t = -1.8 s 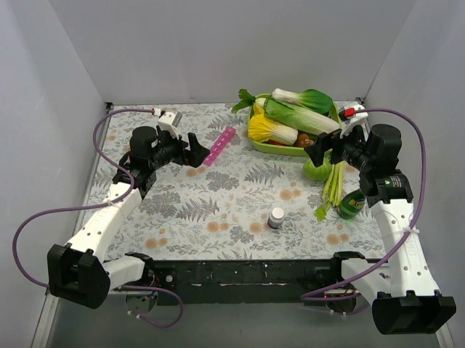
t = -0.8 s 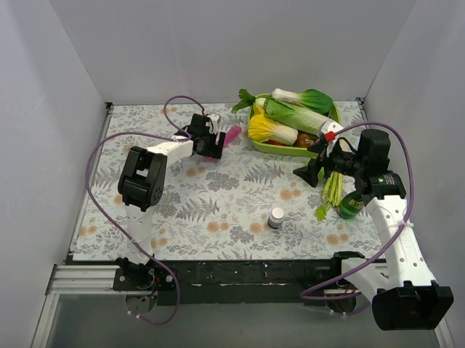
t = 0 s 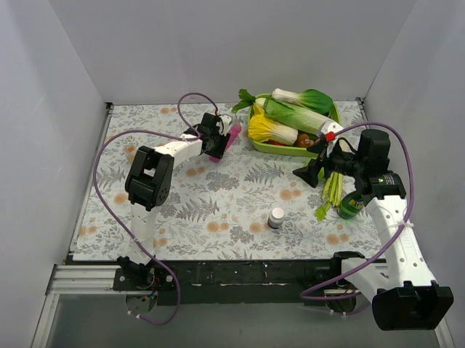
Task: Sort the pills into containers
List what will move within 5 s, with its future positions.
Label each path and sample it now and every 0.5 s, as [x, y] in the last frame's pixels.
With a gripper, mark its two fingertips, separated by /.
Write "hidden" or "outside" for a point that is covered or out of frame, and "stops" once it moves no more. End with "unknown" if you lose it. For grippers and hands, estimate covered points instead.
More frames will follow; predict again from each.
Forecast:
pink pill organizer: [225, 144] [223, 166] [227, 195] [228, 197] [229, 199] [230, 198] [230, 197] [231, 199] [233, 202] [234, 200] [231, 195]
robot's left gripper: [214, 152]/[221, 155] [211, 174]/[219, 176] [215, 206]/[219, 204] [217, 207]/[221, 205] [219, 208]/[222, 205] [208, 194]/[218, 194] [198, 179]/[210, 204] [217, 197]/[221, 219] [218, 201]/[220, 206] [215, 205]/[218, 209] [214, 192]/[217, 193]
robot's right gripper: [293, 170]/[307, 149] [290, 184]/[297, 158] [257, 209]/[247, 185] [244, 205]/[233, 185] [239, 200]/[235, 191] [239, 201]/[236, 196] [241, 202]/[237, 197] [241, 204]/[238, 199] [242, 205]/[239, 200] [244, 193]/[237, 172] [251, 193]/[246, 170]

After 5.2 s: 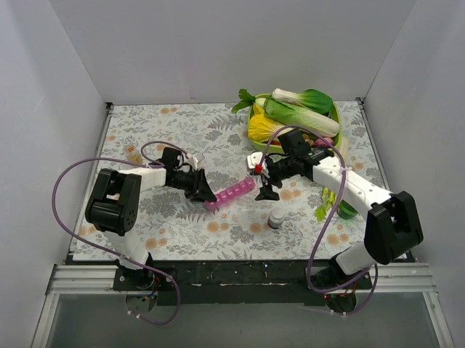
robot's left gripper: [213, 201]/[216, 200] [201, 199]/[213, 194] [214, 198]/[225, 212] [212, 200]/[221, 212] [217, 204]/[221, 212] stops
robot's right gripper: [255, 199]/[250, 175] [253, 196]/[246, 172] [248, 187]/[239, 165] [251, 194]/[244, 172] [252, 198]/[243, 177] [251, 206]/[242, 188] [248, 200]/[243, 190] [247, 199]/[242, 190] [246, 196]/[242, 188] [244, 194]/[241, 182] [239, 181]/[239, 172]

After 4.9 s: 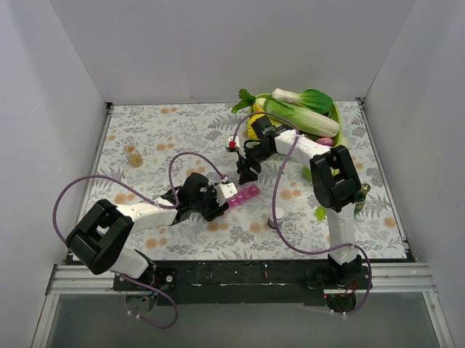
pink pill organizer: [235, 199] [236, 199] [232, 197] [232, 196] [232, 196] [230, 199] [227, 202] [224, 203] stops
robot's left gripper: [220, 204]/[224, 213] [220, 204]/[224, 213] [212, 201]/[222, 214] [215, 184]/[228, 205] [216, 201]/[224, 218] [217, 199]/[223, 214] [211, 202]/[213, 212] [206, 200]/[208, 217] [202, 184]/[213, 206] [224, 191]/[226, 192] [207, 214]/[208, 214]
robot's right gripper: [239, 183]/[238, 173] [240, 182]/[240, 173] [251, 166]/[254, 146] [272, 190]/[274, 164] [277, 200]/[280, 174] [277, 200]/[279, 174] [276, 203]/[278, 177] [276, 204]/[276, 178] [278, 205]/[279, 180] [282, 203]/[286, 177] [284, 202]/[289, 177]

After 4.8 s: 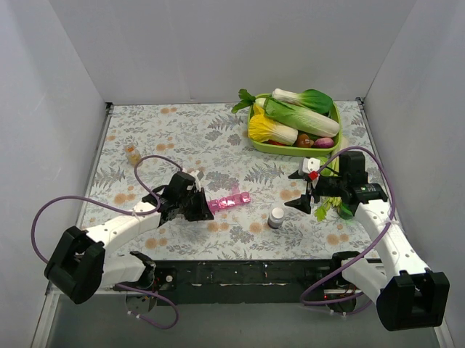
white pill bottle with dark label: [275, 218] [275, 218] [275, 218] [275, 218] [275, 218] [275, 218] [267, 217] [259, 208] [255, 197] stops
robot's left gripper: [213, 217]/[214, 217] [201, 211]/[203, 211] [196, 199]/[203, 197] [231, 194]/[243, 215] [269, 203]/[272, 229] [280, 211]/[281, 225] [270, 208]/[275, 217] [252, 199]/[260, 203] [246, 186]/[254, 187] [243, 187]/[251, 187] [243, 186]/[250, 186]
robot's right gripper: [284, 202]/[288, 177] [284, 202]/[289, 177] [285, 202]/[289, 177] [286, 199]/[292, 175] [288, 199]/[295, 175] [288, 200]/[295, 177] [288, 210]/[291, 185] [268, 219]/[266, 195] [252, 208]/[254, 190] [248, 203]/[251, 191] [246, 208]/[247, 196]

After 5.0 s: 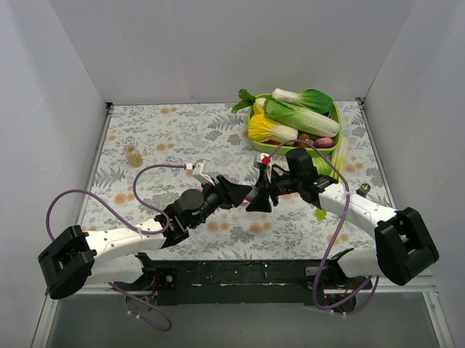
white pill bottle with dark label: [253, 194] [253, 197] [253, 205] [253, 213] stops
robot's left gripper: [242, 186]/[250, 186] [235, 185]/[251, 188] [228, 199]/[239, 228] [242, 203]/[247, 231] [247, 210]/[249, 219] [244, 208]/[249, 213] [242, 210]/[253, 202] [227, 208]/[241, 224] [241, 195]/[246, 225] [247, 202]/[250, 220] [246, 205]/[250, 212]
robot's right gripper: [246, 208]/[247, 196] [247, 210]/[247, 197] [254, 221]/[250, 206] [254, 227]/[249, 211] [255, 226]/[250, 211] [253, 222]/[250, 207] [254, 220]/[252, 204] [254, 222]/[251, 207] stops

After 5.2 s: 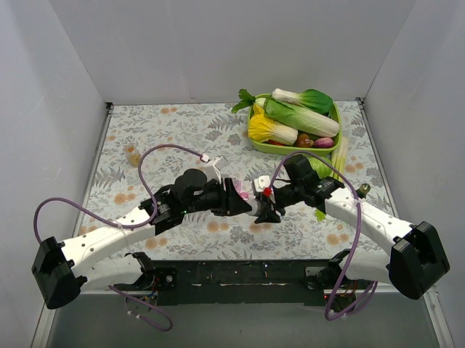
white bottle cap: [247, 207] [247, 207] [247, 208] [247, 209] [246, 209] [247, 207] [246, 204] [244, 202] hidden hidden [174, 218]
robot's left gripper: [244, 206]/[251, 207] [242, 210]/[260, 197] [225, 208]/[238, 227] [243, 192]/[248, 218] [250, 203]/[251, 213] [249, 201]/[254, 207] [243, 204]/[250, 199] [241, 203]/[247, 197] [197, 216]/[204, 211] [164, 225]/[178, 211] [183, 202]/[202, 190]

